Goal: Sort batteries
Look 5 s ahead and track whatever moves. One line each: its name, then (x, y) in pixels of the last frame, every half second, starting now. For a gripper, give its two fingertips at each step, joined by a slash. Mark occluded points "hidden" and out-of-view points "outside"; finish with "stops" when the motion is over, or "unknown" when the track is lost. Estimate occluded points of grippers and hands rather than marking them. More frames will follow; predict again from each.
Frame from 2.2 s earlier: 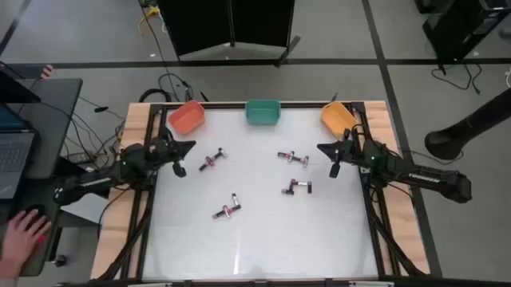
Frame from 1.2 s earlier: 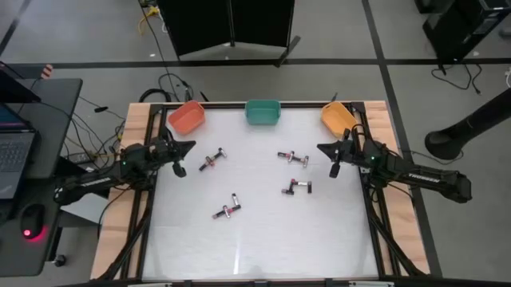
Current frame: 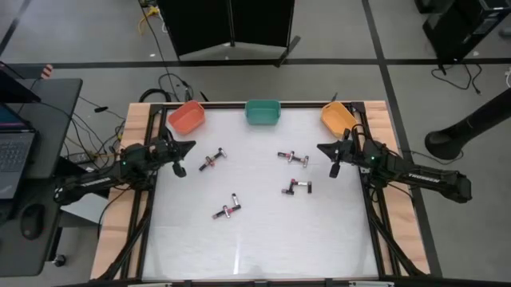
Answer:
robot's left gripper: (196, 143)/(196, 144) (196, 143)/(196, 144) (196, 143)/(196, 144) (196, 143)/(196, 143) (194, 141)/(194, 141) (196, 144)/(197, 144) (203, 147)/(203, 148) stops
robot's right gripper: (317, 147)/(317, 145) (317, 147)/(317, 145) (323, 137)/(323, 135) (307, 133)/(307, 133) (285, 130)/(285, 129) (277, 140)/(277, 139) (276, 152)/(276, 151) (279, 153)/(280, 151) (280, 159)/(282, 151) (280, 157)/(282, 151) (281, 155)/(282, 153)

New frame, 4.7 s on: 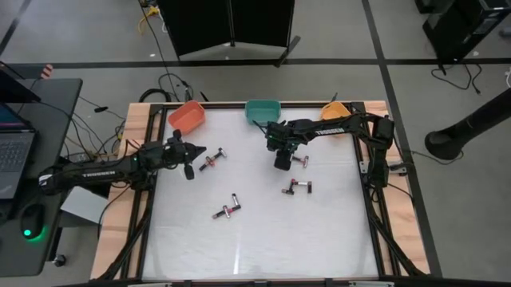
silver battery: (306, 161) (312, 163) (321, 165) (332, 169) (344, 172) (355, 175) stops
robot's right gripper: (280, 156)/(282, 152) (283, 153)/(283, 151) (266, 117)/(266, 115) (262, 107)/(263, 105) (260, 111)/(261, 109) (261, 118)/(262, 116) (262, 118)/(263, 114) (261, 112)/(261, 110) (256, 124)/(256, 124) (242, 134)/(242, 134) (257, 139)/(257, 139)

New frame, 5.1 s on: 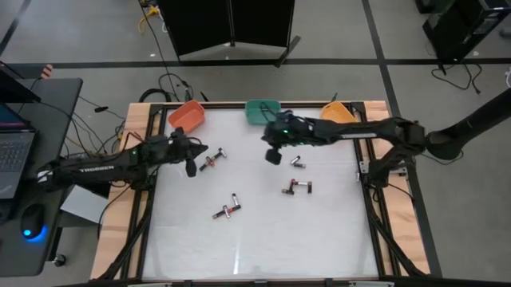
robot's left gripper: (208, 147)/(208, 148) (204, 157)/(205, 159) (200, 161)/(205, 167) (199, 162)/(205, 168) (199, 162)/(205, 168) (198, 166)/(199, 167) (195, 146)/(196, 147) (190, 124)/(191, 125) (191, 124)/(192, 126) (193, 119)/(194, 121) (182, 116)/(184, 118)
robot's right gripper: (264, 139)/(264, 139) (282, 135)/(282, 135) (285, 133)/(285, 133) (286, 137)/(286, 137) stops

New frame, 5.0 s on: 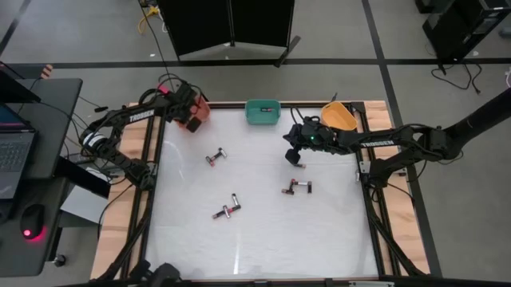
robot's left gripper: (182, 116)/(184, 118) (180, 123)/(182, 124) (188, 121)/(190, 123) (190, 122)/(192, 123) (187, 119)/(191, 122) (193, 107)/(194, 108) (216, 133)/(217, 134) (221, 151)/(221, 153) stops
robot's right gripper: (283, 138)/(284, 137) (283, 138)/(283, 138) (283, 138)/(283, 138) (283, 138)/(283, 137) (283, 138)/(283, 137) (283, 138)/(283, 137) (280, 150)/(280, 149) (293, 179)/(294, 177) (299, 187)/(300, 180) (300, 189)/(302, 180) (300, 184)/(301, 181)

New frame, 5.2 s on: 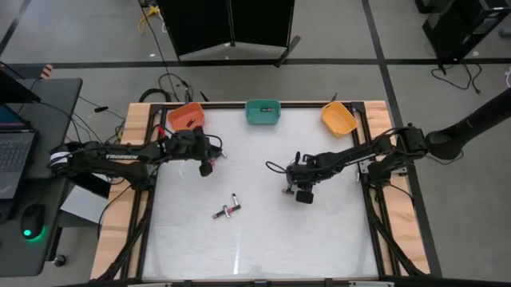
robot's right gripper: (300, 185)/(301, 182) (297, 184)/(297, 181) (312, 147)/(313, 145) (327, 123)/(329, 121) (333, 117)/(335, 116) (332, 119)/(334, 118) (329, 117)/(331, 115) (329, 117)/(331, 115) (328, 117)/(331, 115) (329, 117)/(332, 115) (328, 113)/(328, 113)

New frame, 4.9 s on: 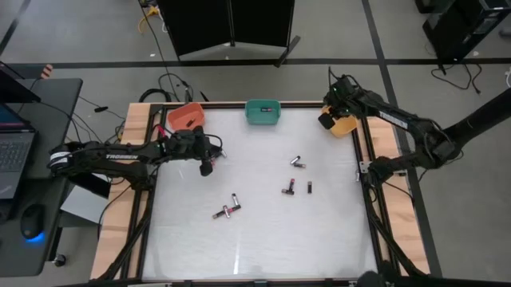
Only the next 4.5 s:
robot's left gripper: (222, 149)/(223, 150) (227, 159)/(227, 160) (225, 177)/(225, 178) (216, 197)/(216, 199) (218, 212)/(219, 214) (218, 212)/(220, 219) (218, 213)/(220, 219) (216, 216)/(217, 217) (211, 207)/(212, 208) (204, 166)/(205, 167)
robot's right gripper: (331, 112)/(331, 112) (314, 128)/(314, 128) (301, 142)/(301, 142) (298, 149)/(298, 148) (296, 154)/(296, 153) stops

